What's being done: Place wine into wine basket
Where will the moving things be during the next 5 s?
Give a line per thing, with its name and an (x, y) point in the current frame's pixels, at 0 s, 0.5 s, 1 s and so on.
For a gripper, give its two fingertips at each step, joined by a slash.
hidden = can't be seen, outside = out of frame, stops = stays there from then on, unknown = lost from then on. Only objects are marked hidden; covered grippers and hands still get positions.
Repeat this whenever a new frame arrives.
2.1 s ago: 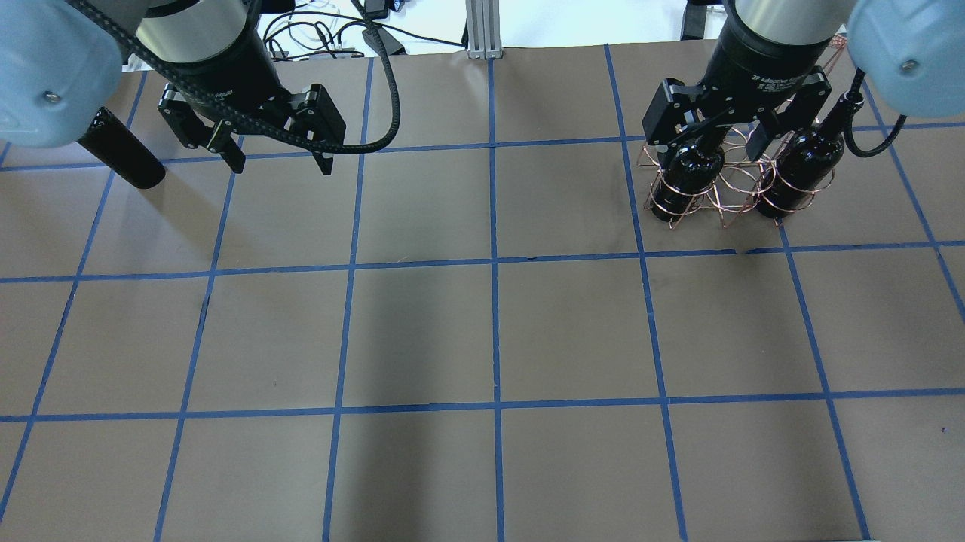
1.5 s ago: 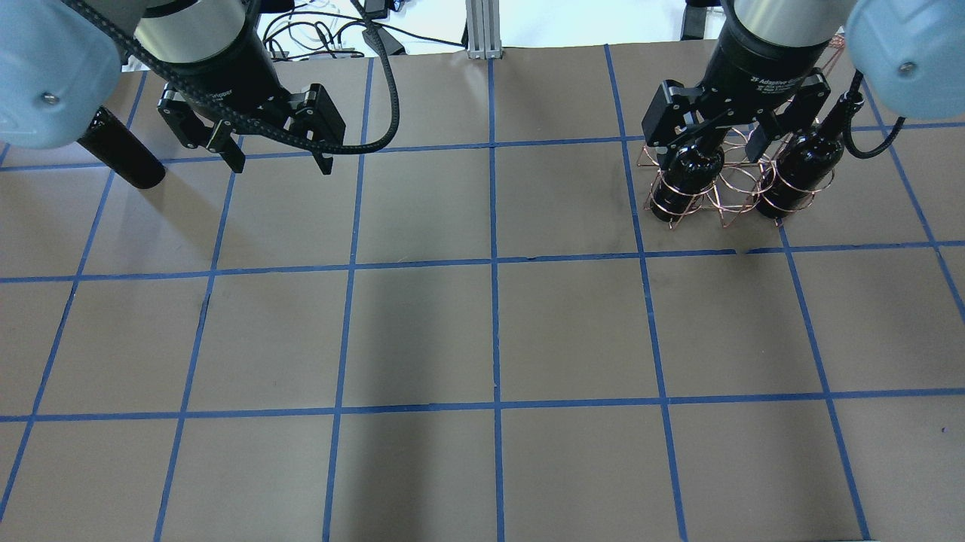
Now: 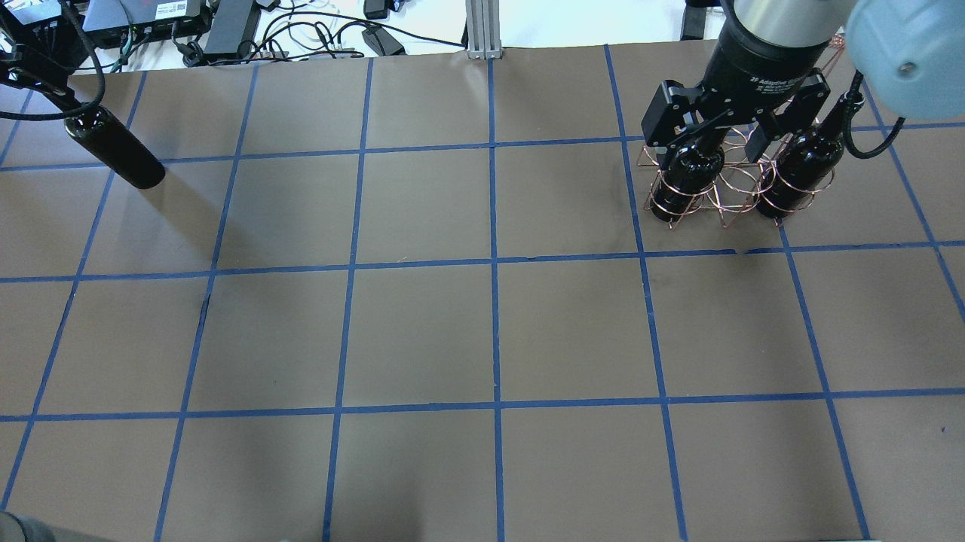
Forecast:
robot's left gripper: outside/(66, 98) (6, 98)/(66, 100) (14, 100)/(71, 101) (21, 96)/(76, 97) (29, 97)/(76, 98) (28, 90)/(69, 91) (30, 88)/(68, 89) (38, 89)/(69, 90) (45, 90)/(71, 90) (47, 93)/(66, 93) (46, 85)/(66, 84)

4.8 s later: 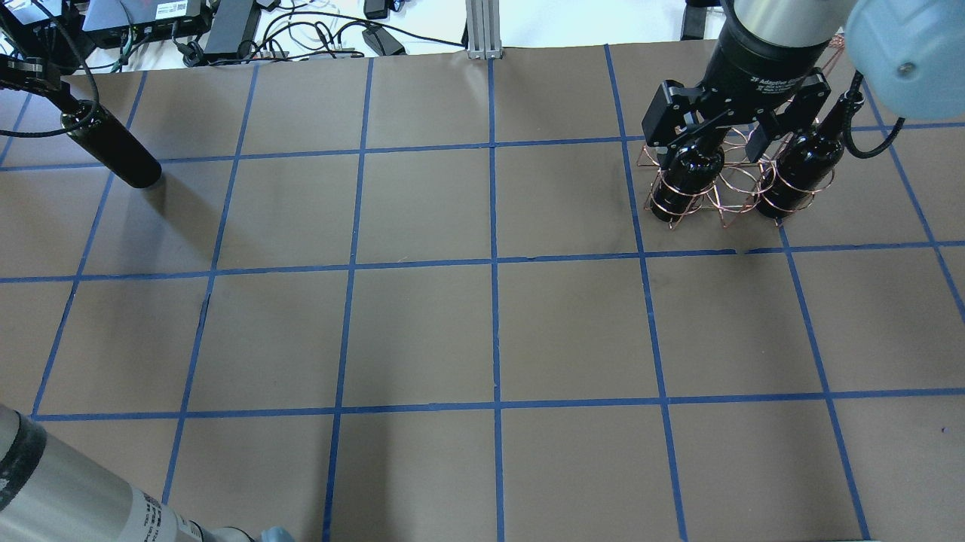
dark wine bottle: (107, 140) (163, 133) (236, 141) (315, 178) (357, 219) (364, 225) (367, 230) (367, 234) (368, 238) stops
robot's left gripper: (45, 90)/(64, 90) (74, 65)/(96, 64) (184, 78)/(207, 74) (275, 118)/(299, 110) (317, 174)/(339, 163) (329, 184)/(350, 171) (329, 186)/(349, 174) (331, 189)/(351, 178) stops

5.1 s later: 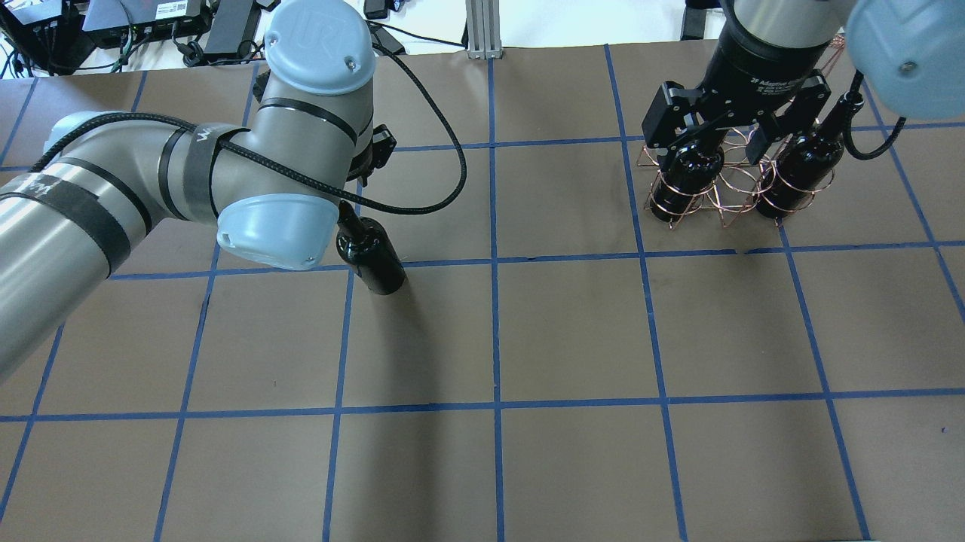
robot's left gripper: (329, 197)/(358, 180) (317, 187)/(377, 155) (210, 126)/(286, 107) (39, 132)/(116, 116) outside/(25, 151) outside/(21, 157) outside/(21, 160) stops
robot's right gripper: (665, 164)/(748, 158) (665, 164)/(747, 157) (659, 158)/(740, 151) (641, 130)/(721, 118) (512, 166)/(590, 150) (405, 164)/(485, 157) (354, 151)/(431, 148) (325, 166)/(399, 165) (307, 200)/(377, 199) (310, 218)/(372, 217) (311, 220)/(369, 218)

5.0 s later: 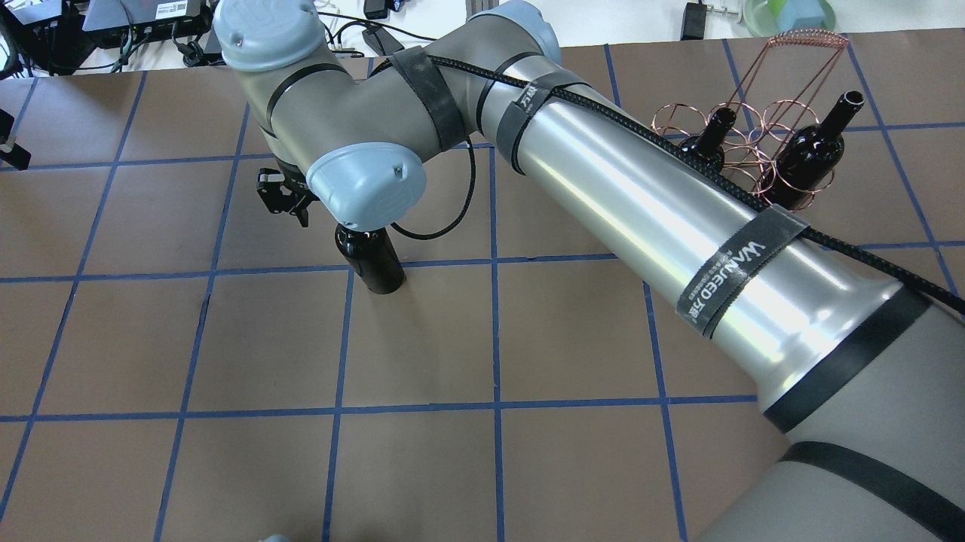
robot's right gripper: (311, 220)/(369, 218) (320, 222)/(363, 221) (331, 222)/(355, 221) (323, 222)/(360, 221) (321, 219)/(361, 218) (317, 216)/(358, 216) (323, 223)/(363, 222) (328, 225)/(367, 224) (327, 216)/(366, 216) stops

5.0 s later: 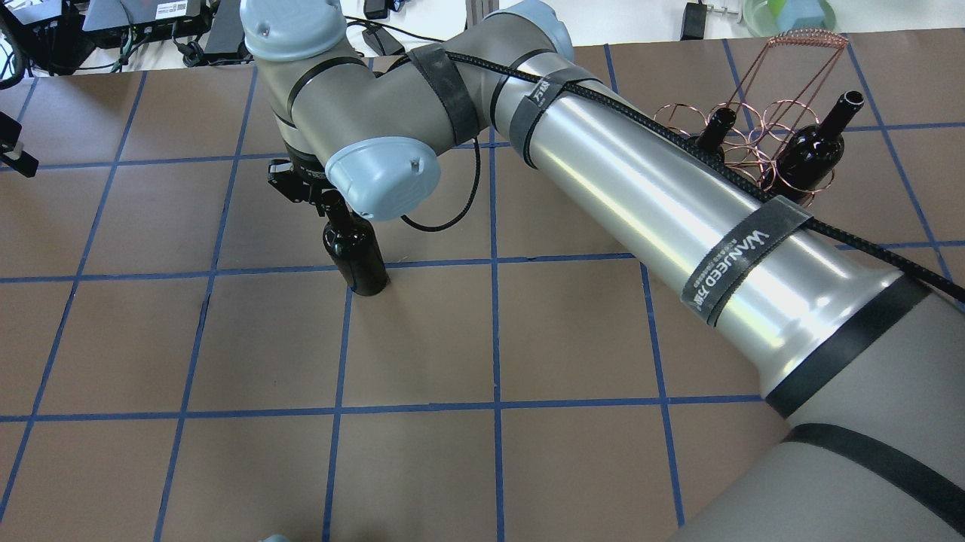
dark wine bottle: (353, 248) (370, 245) (387, 242) (421, 233) (515, 205) (581, 193) (637, 197) (707, 190) (776, 182) (794, 164) (789, 141)
robot's left gripper: outside/(32, 172) outside/(33, 172) outside/(33, 171) outside/(43, 168) (74, 162)/(154, 144) (235, 141)/(315, 130) (254, 146)/(333, 136) (231, 139)/(311, 127) (219, 137)/(298, 127) stops
robot's right gripper: (324, 210)/(359, 210) (329, 211)/(353, 211) (351, 204)/(375, 203) (397, 191)/(421, 188) (494, 152)/(519, 146) (584, 134)/(609, 128) (646, 132)/(672, 125) (720, 123)/(746, 114) (796, 112)/(821, 101) (831, 89)/(856, 77) (823, 67)/(848, 55)

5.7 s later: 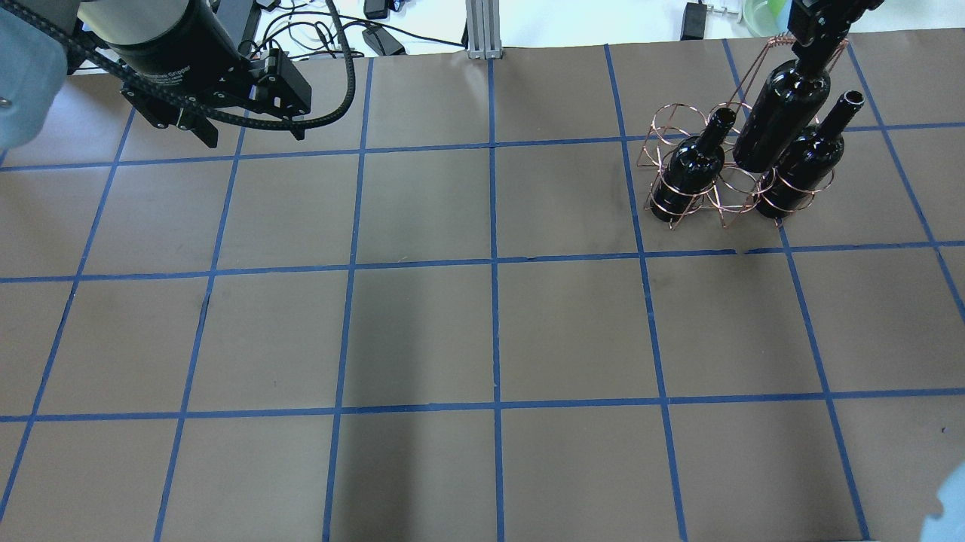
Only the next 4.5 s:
dark wine bottle: (783, 110) (776, 117) (769, 124) (763, 132) (760, 136) (757, 145) (753, 154) (754, 155) (753, 160) (753, 165)
robot's right gripper: (804, 49)/(827, 38) (792, 57)/(814, 46) (786, 65)/(807, 55) (779, 73)/(800, 63) (775, 78)/(795, 69) (765, 94)/(784, 84) (766, 100)/(785, 90) (770, 102)/(794, 90) (773, 105)/(803, 91) (781, 91)/(842, 69)

